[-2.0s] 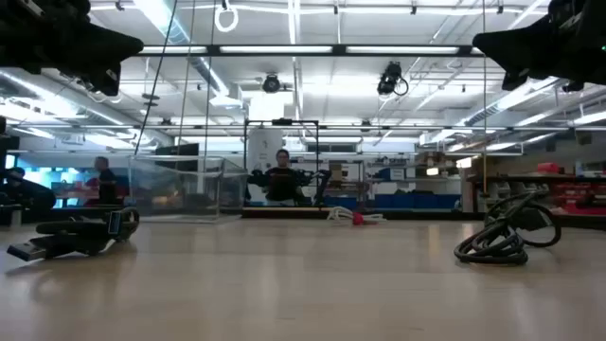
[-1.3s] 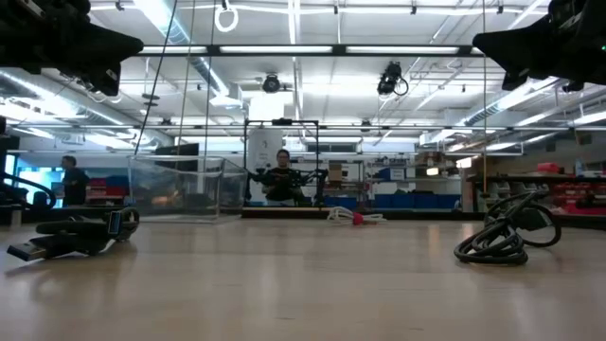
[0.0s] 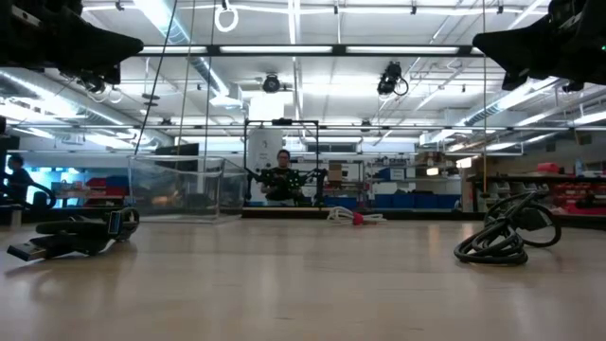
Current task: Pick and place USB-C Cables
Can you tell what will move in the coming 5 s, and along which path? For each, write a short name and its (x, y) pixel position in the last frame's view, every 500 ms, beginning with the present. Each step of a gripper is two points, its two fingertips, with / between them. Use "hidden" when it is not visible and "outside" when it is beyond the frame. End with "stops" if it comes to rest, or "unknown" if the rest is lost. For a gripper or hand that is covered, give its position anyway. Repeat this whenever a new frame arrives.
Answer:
robot's left gripper: (143, 45)/(142, 44) (143, 22)/(142, 21) outside (128, 76)/(128, 46) outside outside outside outside outside outside outside
robot's right gripper: (474, 39)/(473, 40) (476, 31)/(475, 33) (480, 18)/(479, 20) (472, 47)/(463, 62) (463, 62)/(459, 78) (464, 70)/(458, 84) (475, 70)/(461, 88) (485, 77)/(465, 96) (488, 79)/(467, 98) (489, 82)/(468, 101) (483, 84)/(465, 102)

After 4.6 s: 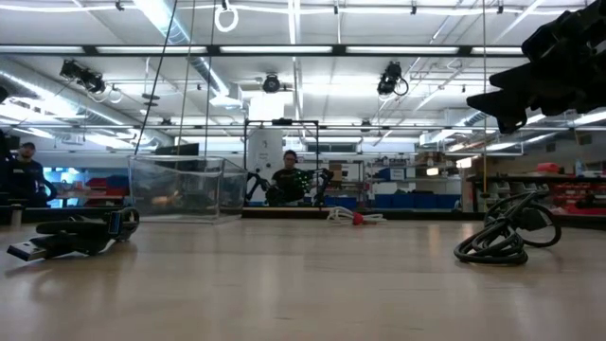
white cable with red tie: (356, 216) (356, 216) (356, 216) (356, 216) (356, 216) (352, 212) (341, 201) (295, 144) (247, 104) (221, 124) (210, 140)
robot's left gripper: outside outside (193, 96)/(213, 89) (272, 60)/(282, 57) (254, 22)/(253, 13) (225, 7)/outside (195, 3)/outside (192, 6)/outside outside stops
robot's right gripper: (489, 83)/(468, 102) (481, 81)/(464, 99) (432, 30)/(422, 50) (386, 157)/(380, 154) (355, 204)/(352, 193) (360, 221)/(355, 214) (354, 213)/(354, 213) (281, 122)/(281, 122) (252, 98)/(252, 98) (220, 127)/(220, 126) (219, 138)/(218, 136)

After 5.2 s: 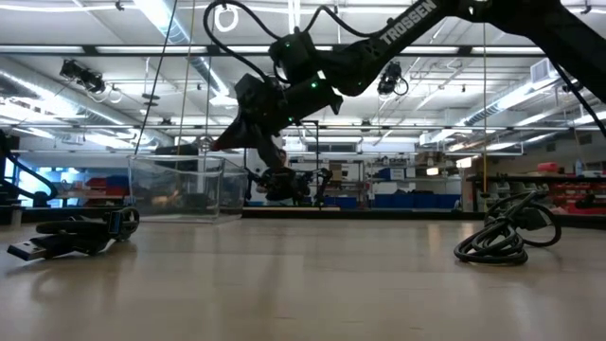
white cable with red tie: (211, 145) (205, 210) stops
black cable with black tie: (508, 227) (508, 227) (508, 227) (508, 227) (508, 227) (490, 228) (420, 178) (345, 54) (316, 31) (315, 35) (312, 36)
robot's left gripper: outside outside outside (174, 49)/(157, 47) (193, 54)/(180, 50) (194, 53)/(182, 49) (201, 48)/(192, 44) (229, 18)/(229, 24) (262, 13)/(268, 29) (275, 17)/(287, 30) (281, 27)/(283, 30)
robot's right gripper: (220, 144)/(220, 139) (231, 150)/(229, 136) (275, 112)/(274, 105) (455, 61)/(426, 77) (546, 147)/(500, 154) (521, 207)/(489, 203) (454, 177)/(453, 177) (365, 30)/(365, 30) (343, 26)/(343, 26) (343, 38)/(343, 38) (343, 38)/(343, 38)

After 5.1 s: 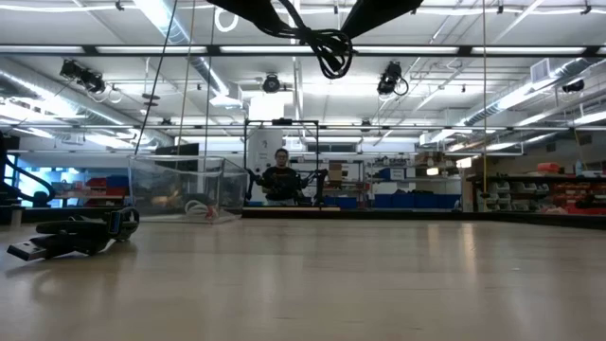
black cable with black tie: (311, 36) (289, 55) (239, 104) (207, 153) (186, 202) stops
robot's left gripper: (281, 29)/(282, 29) (261, 48)/(262, 49) (212, 88)/(213, 89) (197, 115)/(198, 117) (195, 122)/(202, 133) (224, 121)/(231, 133) (337, 29)/(342, 20) outside outside outside outside
robot's right gripper: (343, 38)/(343, 38) (365, 56)/(355, 55) (391, 70)/(376, 70) (425, 74)/(407, 75) (435, 70)/(415, 72) (491, 89)/(463, 91) outside outside outside outside outside

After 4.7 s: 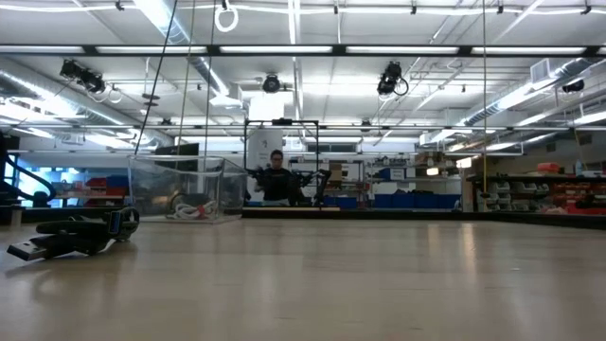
black cable with red tie: hidden hidden hidden (451, 10) (419, 6) (402, 3) (407, 2) (404, 6) (362, 31) (320, 56) (265, 94)
robot's left gripper: outside outside outside outside outside outside outside outside outside (314, 23)/(316, 23) (258, 60)/(261, 64)
robot's right gripper: outside outside outside (436, 19)/(432, 20) (404, 10)/(402, 10) (385, 2)/(384, 3) outside outside outside (419, 12)/(401, 17) (426, 34)/(406, 39)

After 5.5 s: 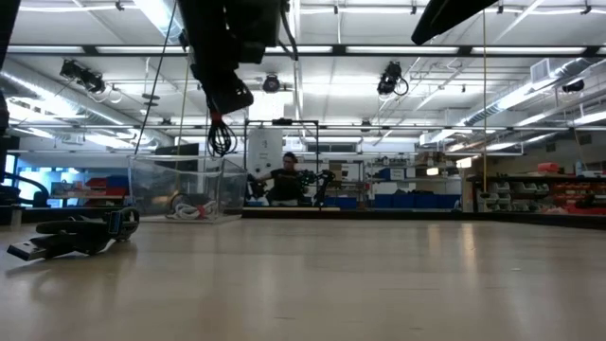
black cable with red tie: (219, 120) (203, 141) (186, 184) (186, 184) (186, 184) (186, 184) (186, 184) (185, 181) (181, 163) (184, 175) (180, 191)
robot's left gripper: (221, 103)/(223, 106) (207, 122)/(212, 128) (204, 119)/(217, 135) (205, 120)/(212, 137) (192, 148)/(188, 154) (172, 146)/(166, 151) (163, 159)/(154, 164) (161, 168)/(155, 172) (163, 151)/(164, 154) (168, 152)/(172, 159) (169, 148)/(170, 159)
robot's right gripper: (435, 33)/(415, 43) (434, 34)/(416, 43) (434, 34)/(416, 43) (433, 34)/(416, 43) (434, 36)/(414, 42) (437, 40)/(414, 43) (436, 44)/(415, 48) stops

